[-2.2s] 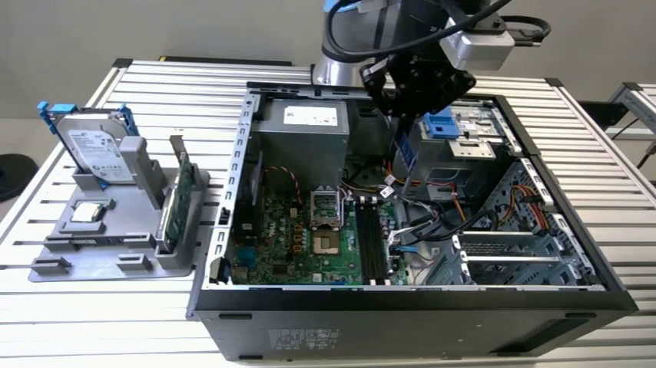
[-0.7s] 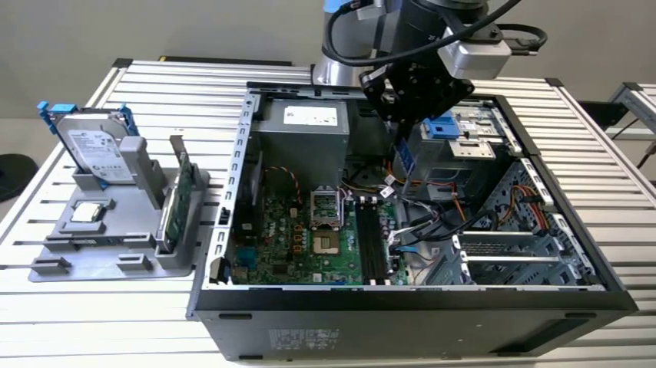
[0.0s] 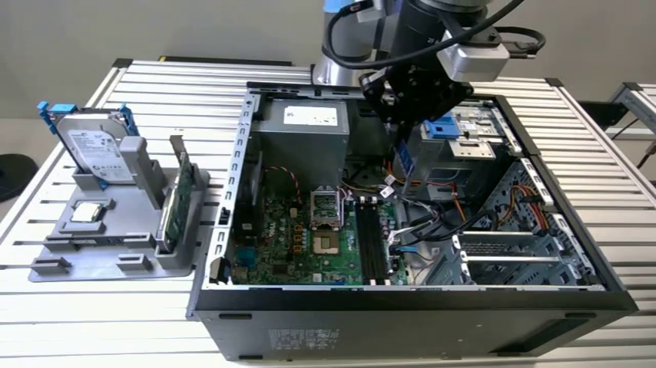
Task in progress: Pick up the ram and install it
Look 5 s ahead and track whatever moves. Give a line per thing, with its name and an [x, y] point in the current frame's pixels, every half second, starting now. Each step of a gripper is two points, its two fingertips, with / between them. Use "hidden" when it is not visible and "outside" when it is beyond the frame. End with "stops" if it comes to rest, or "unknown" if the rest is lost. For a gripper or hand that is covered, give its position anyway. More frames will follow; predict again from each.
gripper: [397, 141]/[397, 141] [396, 142]/[396, 142] [396, 144]/[396, 144] [396, 145]/[396, 145] [395, 147]/[395, 147] [395, 148]/[395, 148] [395, 149]/[395, 149] [395, 150]/[395, 150] stops

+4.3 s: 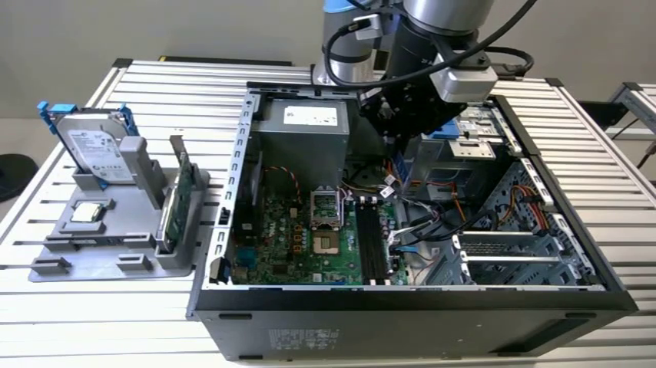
RAM stick: [401, 170] [400, 171] [400, 172] [399, 174] [399, 175] [398, 177] [398, 178] [398, 179] stops
gripper: [394, 152]/[394, 152] [394, 154]/[394, 154] [393, 155]/[393, 155] [393, 156]/[393, 156] [392, 158]/[392, 158] [392, 160]/[392, 160] [392, 161]/[392, 161] [392, 163]/[392, 163] [392, 165]/[392, 165] stops

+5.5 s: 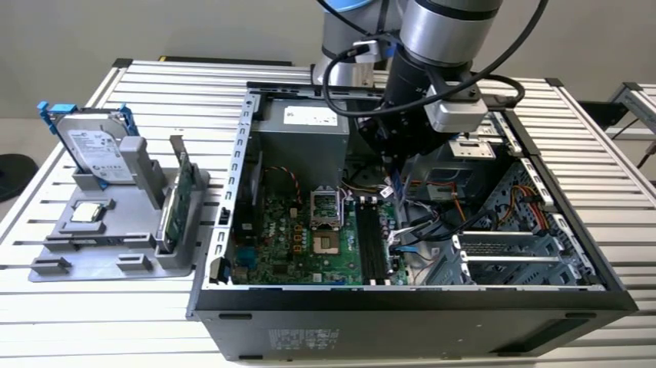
RAM stick: [397, 185] [396, 186] [396, 188] [396, 189] [395, 190] [395, 191] [395, 192] [394, 195] [393, 199] [393, 203] [392, 207]
gripper: [392, 170]/[392, 170] [392, 172]/[392, 172] [392, 173]/[392, 173] [391, 175]/[391, 175] [391, 177]/[391, 177] [390, 178]/[390, 178] [390, 178]/[390, 178] [391, 181]/[391, 181] [389, 186]/[389, 186] [389, 191]/[389, 191] [389, 195]/[389, 195]

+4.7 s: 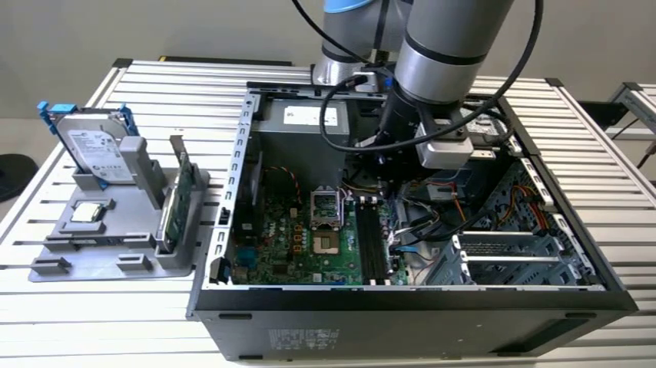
RAM stick: [393, 204] [392, 208] [392, 211] [391, 211] [391, 213] [391, 216] [390, 219] [389, 222] [387, 226] stops
gripper: [389, 193]/[389, 193] [389, 197]/[389, 197] [388, 200]/[388, 200] [388, 201]/[388, 201] [387, 203]/[387, 203] [387, 205]/[387, 205] [387, 209]/[387, 209] [387, 213]/[387, 213] [387, 217]/[387, 217] stops

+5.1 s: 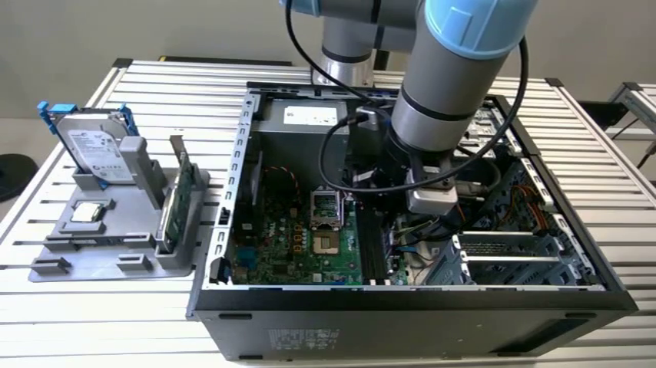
RAM stick: [386, 230] [386, 232] [385, 234] [385, 235] [385, 237] [385, 238] [385, 239] [385, 241] stops
gripper: [386, 222]/[386, 222] [385, 224]/[385, 224] [385, 225]/[385, 225] [385, 227]/[385, 227] [385, 229]/[385, 229] [385, 230]/[385, 230] [385, 232]/[385, 232] stops

